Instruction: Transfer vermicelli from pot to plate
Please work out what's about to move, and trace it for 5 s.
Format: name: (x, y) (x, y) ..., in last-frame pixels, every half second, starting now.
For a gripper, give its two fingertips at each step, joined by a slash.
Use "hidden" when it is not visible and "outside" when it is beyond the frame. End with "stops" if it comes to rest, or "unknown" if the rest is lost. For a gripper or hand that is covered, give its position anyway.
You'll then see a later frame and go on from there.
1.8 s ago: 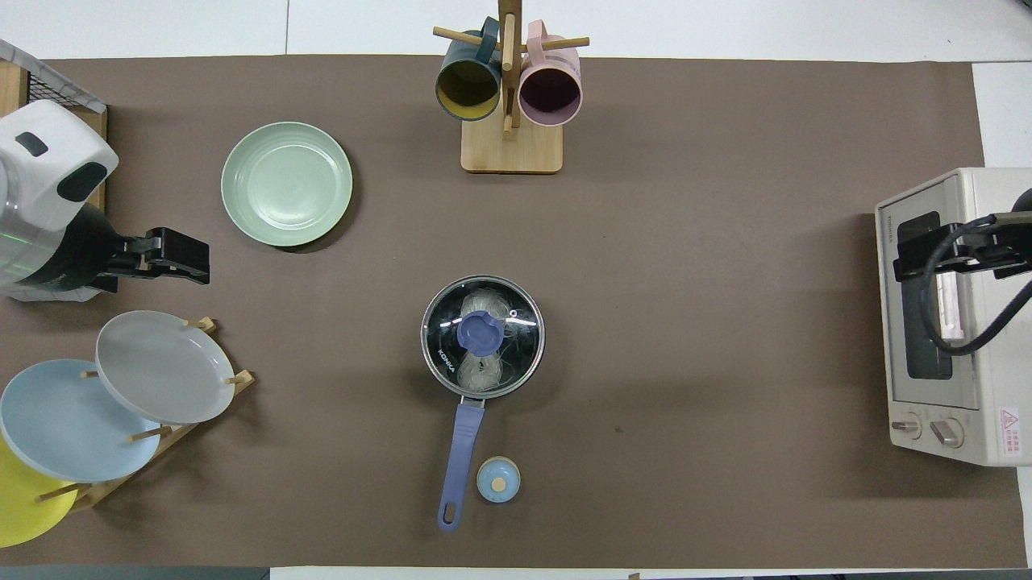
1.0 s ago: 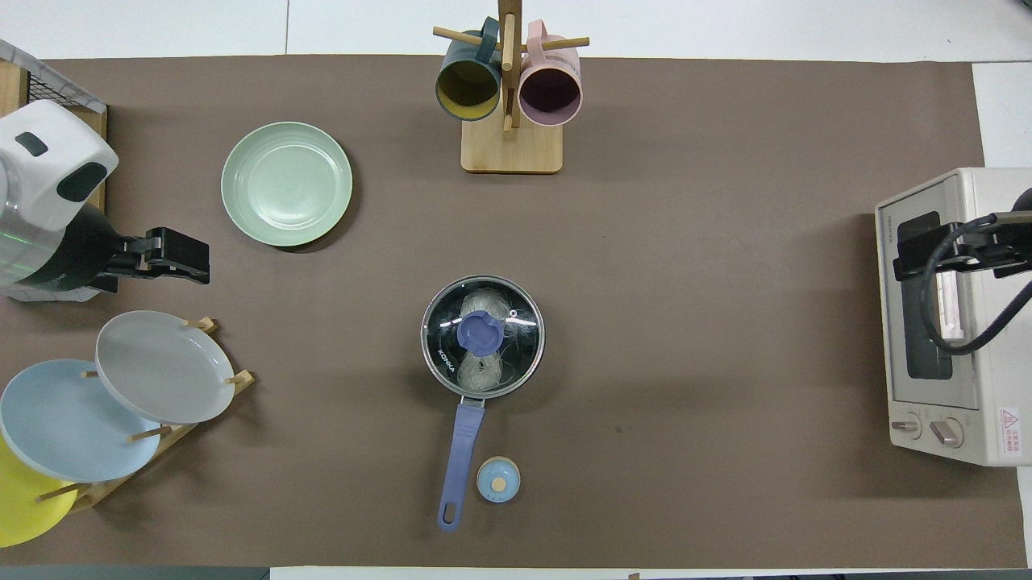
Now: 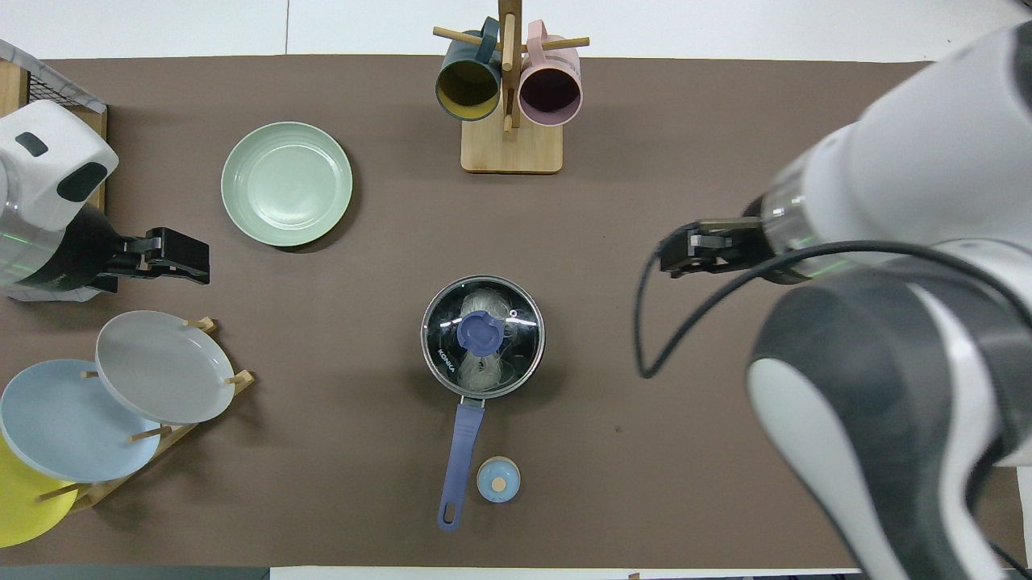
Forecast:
glass lid with blue knob: (482, 335) (482, 335) (482, 335) hidden hidden hidden hidden (539, 289) (613, 245) (705, 251) (749, 275)
robot's left gripper: (198, 271)/(111, 281) (198, 271)/(111, 281) (198, 271)/(111, 281) (198, 271)/(111, 281) (198, 271)/(111, 281) (198, 271)/(111, 281) (198, 271)/(111, 281) (198, 271)/(111, 281) (198, 271)/(111, 281) (198, 271)/(111, 281) (228, 255)/(144, 262)
robot's right gripper: (772, 268)/(687, 268) (563, 279)/(487, 273) (510, 311)/(441, 307) (511, 324)/(447, 323) (511, 327)/(452, 326) (510, 330)/(456, 329) (506, 329)/(462, 328) (544, 284)/(496, 283) (732, 218)/(685, 227) (773, 244)/(732, 253) (783, 279)/(743, 286)

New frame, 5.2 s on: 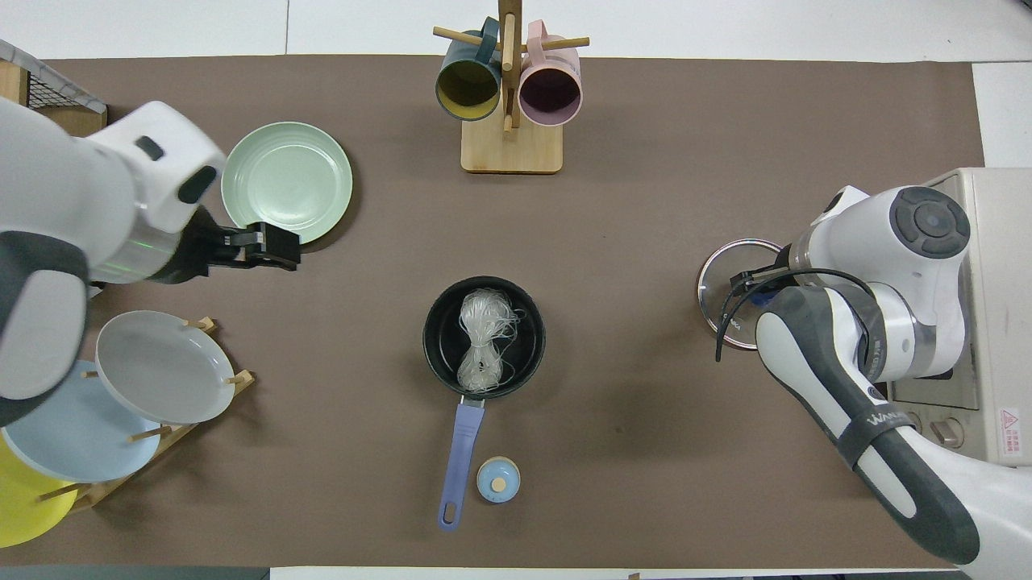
white vermicelli bundle: (484, 338) (484, 338) (484, 338) (484, 338) (481, 336) (463, 324) (383, 272) (298, 223) (276, 201) (284, 195) (284, 192)
robot's left gripper: (345, 262)/(266, 269) (509, 321)/(446, 316) (509, 329)/(449, 322) (513, 339)/(455, 331) (502, 339)/(467, 334) (482, 322)/(467, 321) (378, 255)/(362, 256) (262, 193)/(249, 194) (274, 188)/(262, 188) (282, 184)/(261, 183) (260, 173)/(196, 172)
robot's right gripper: (791, 276)/(740, 286) (872, 249)/(800, 260) (962, 258)/(874, 267) (979, 262)/(890, 269) (992, 260)/(902, 265) stops

